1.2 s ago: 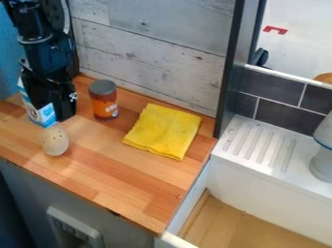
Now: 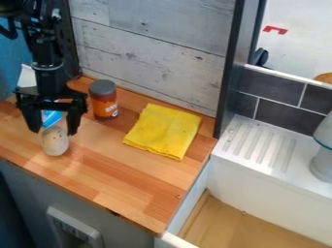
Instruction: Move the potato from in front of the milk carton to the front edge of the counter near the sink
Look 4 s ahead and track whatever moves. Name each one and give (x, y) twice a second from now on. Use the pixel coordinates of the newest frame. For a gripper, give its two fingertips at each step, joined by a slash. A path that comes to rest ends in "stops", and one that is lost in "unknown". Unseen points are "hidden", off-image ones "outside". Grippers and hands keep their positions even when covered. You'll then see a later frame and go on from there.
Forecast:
beige speckled potato: (54, 140) (45, 137) (39, 123) (74, 141) (122, 181) (137, 188) (142, 181) stops
black robot gripper: (36, 132)/(72, 135) (28, 147)/(59, 149) (25, 137)/(53, 139) (62, 152)/(86, 158) (108, 188)/(130, 199) (113, 188)/(140, 201) (100, 150)/(132, 159) (87, 97)/(117, 103) (84, 69)/(111, 76)

